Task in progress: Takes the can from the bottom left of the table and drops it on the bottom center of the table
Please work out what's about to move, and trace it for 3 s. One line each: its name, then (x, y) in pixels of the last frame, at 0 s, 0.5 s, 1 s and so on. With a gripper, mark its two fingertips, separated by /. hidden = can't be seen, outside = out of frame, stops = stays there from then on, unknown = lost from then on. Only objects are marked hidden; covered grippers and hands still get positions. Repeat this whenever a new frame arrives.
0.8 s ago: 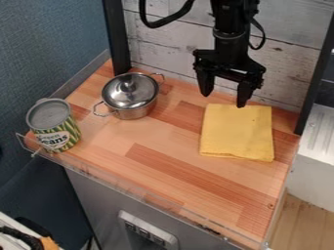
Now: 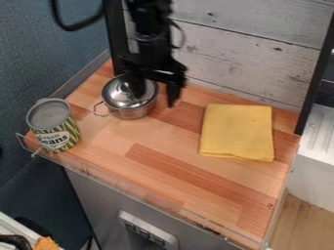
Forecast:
green beans can: (53, 126) (53, 126) (54, 127) (67, 132) (103, 146) (158, 165) (182, 169)
yellow folded cloth: (237, 132) (237, 132) (237, 132) (237, 132) (237, 132) (241, 131) (254, 128)
black robot gripper: (138, 97)/(171, 106) (78, 87)/(111, 93) (44, 96)/(77, 98) (50, 114)/(87, 117) (87, 128)/(127, 133) (152, 145)/(190, 149) (184, 140)/(219, 143)

